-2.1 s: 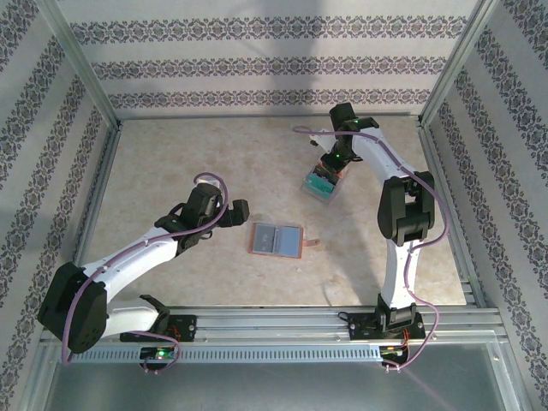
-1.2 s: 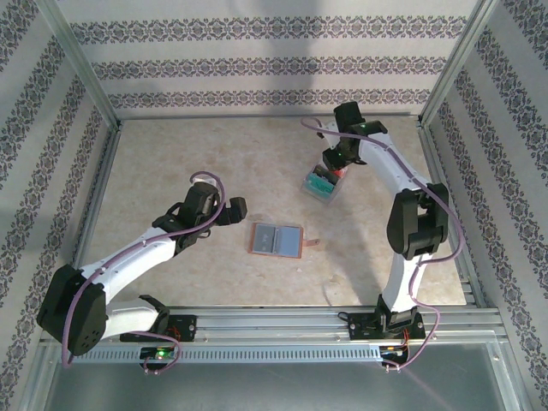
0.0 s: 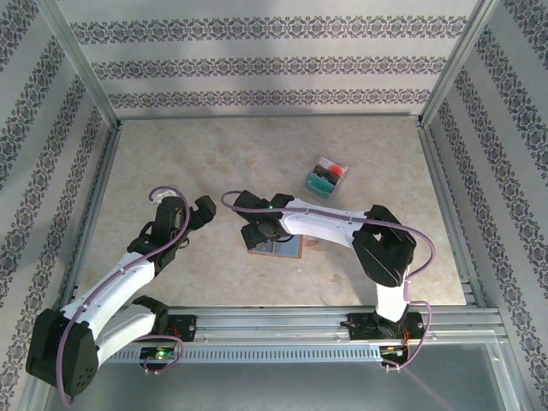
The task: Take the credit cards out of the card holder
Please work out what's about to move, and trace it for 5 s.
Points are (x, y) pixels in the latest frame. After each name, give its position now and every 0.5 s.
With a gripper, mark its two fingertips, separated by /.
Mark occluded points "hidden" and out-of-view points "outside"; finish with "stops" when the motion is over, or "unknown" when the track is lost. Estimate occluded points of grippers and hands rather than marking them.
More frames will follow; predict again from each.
robot's right gripper: (254, 239)/(280, 229) (255, 241)/(275, 234) (259, 242)/(275, 237) (259, 244)/(278, 237) (256, 244)/(278, 236) (260, 243)/(273, 239) (269, 242)/(282, 237) (284, 242)/(298, 238) (298, 240)/(311, 237) (308, 230)/(326, 227) (310, 213)/(342, 211)

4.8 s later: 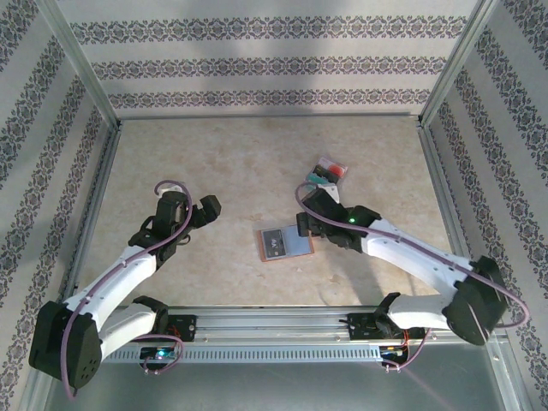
robot's left gripper: (188, 213)/(214, 202) (209, 217)/(231, 211) (250, 238)/(261, 238) (260, 240)/(267, 240) stops
robot's right gripper: (306, 221)/(338, 217) (307, 215)/(338, 214) (293, 224)/(313, 225) (287, 236)/(297, 236) (284, 235)/(292, 236) (281, 238)/(289, 238) (280, 239)/(286, 239) (281, 242)/(287, 243) (279, 240)/(284, 241) stops

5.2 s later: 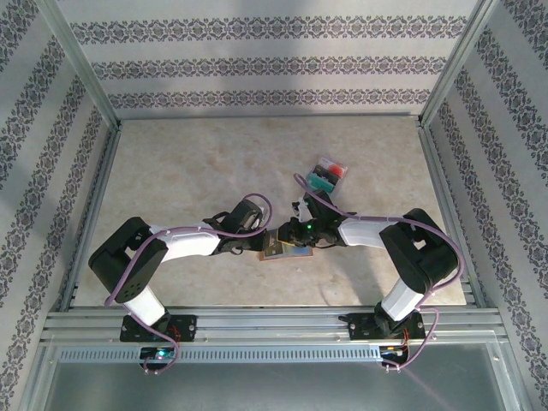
black VIP card: (272, 242) (272, 242) (273, 242) (273, 241) (274, 241) (276, 240) (281, 240) (285, 236) (300, 215) (318, 188) (324, 173)
robot's left gripper: (264, 241)/(268, 241) (264, 241)/(268, 241) (263, 240)/(269, 241) (263, 240)/(269, 241) (263, 240)/(269, 241) (263, 240)/(269, 241) (260, 239)/(268, 240) (253, 232)/(271, 234) (246, 229)/(271, 232) (235, 232)/(263, 241) (233, 230)/(260, 241)
robot's right gripper: (276, 238)/(280, 240) (276, 238)/(279, 240) (277, 237)/(279, 238) (278, 235)/(280, 237) (280, 235)/(281, 236) (283, 234)/(284, 235) (287, 237)/(287, 237) (290, 232)/(290, 233) (300, 215)/(301, 216) (322, 183)/(322, 183) (328, 168)/(328, 168)

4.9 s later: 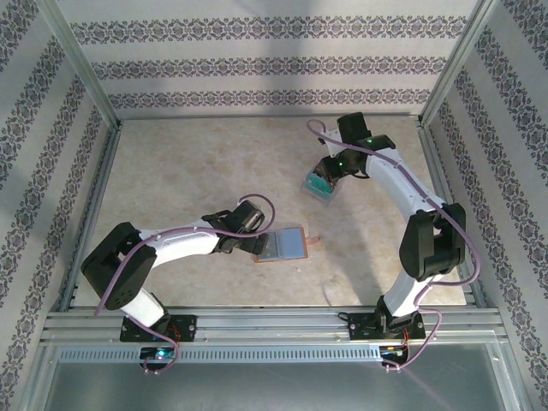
robot's left gripper: (232, 231)/(260, 241) (234, 228)/(261, 239) (232, 226)/(259, 236) (231, 222)/(259, 232) (230, 220)/(258, 231) (225, 213)/(255, 220) (188, 227)/(216, 217) (175, 224)/(201, 210) stops
robot's right gripper: (328, 170)/(328, 170) (328, 163)/(328, 163) (326, 165)/(326, 164) (328, 167)/(328, 167) (324, 173)/(331, 168) (329, 167)/(339, 162) (283, 221)/(298, 215) (260, 250)/(275, 242) (256, 250)/(273, 243) (258, 249)/(269, 244) (263, 244)/(272, 240)

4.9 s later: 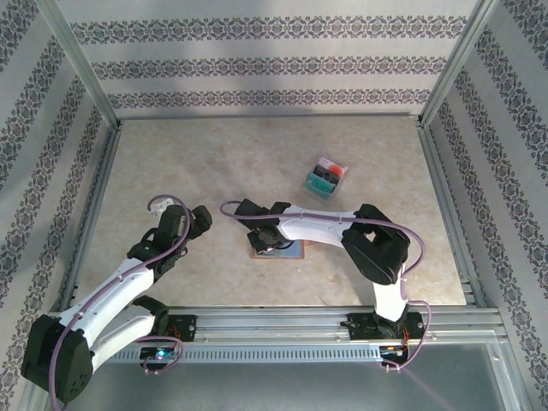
robot's left gripper: (175, 226)/(202, 212) (181, 216)/(208, 205) (215, 216)/(242, 215) (240, 235)/(256, 238) (255, 240)/(263, 242) stops
robot's right gripper: (262, 245)/(270, 242) (276, 241)/(285, 238) (292, 243)/(303, 240) (305, 242)/(315, 240) (290, 237)/(298, 237) (277, 240)/(282, 240) (271, 239)/(278, 240) stops

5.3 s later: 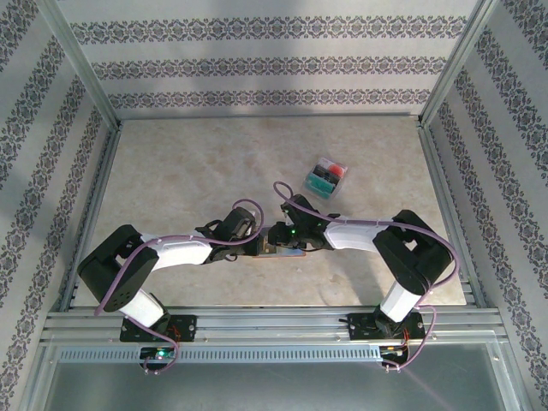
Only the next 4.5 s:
black VIP card: (267, 241) (267, 240) (266, 240) (267, 239) (268, 239) (270, 239) (273, 240) (274, 240) (277, 237) (295, 218)
robot's left gripper: (257, 244)/(261, 244) (257, 244)/(261, 244) (256, 244)/(262, 244) (256, 243)/(263, 244) (255, 243)/(262, 244) (254, 243)/(262, 244) (249, 240)/(262, 240) (256, 233)/(266, 234) stops
robot's right gripper: (270, 240)/(276, 241) (268, 239)/(273, 240) (267, 239)/(271, 240) (270, 237)/(273, 239) (272, 237)/(274, 239) (276, 237)/(277, 237) (278, 238)/(278, 239) (279, 239)/(279, 239) (282, 236)/(283, 236) (295, 222)/(296, 222)

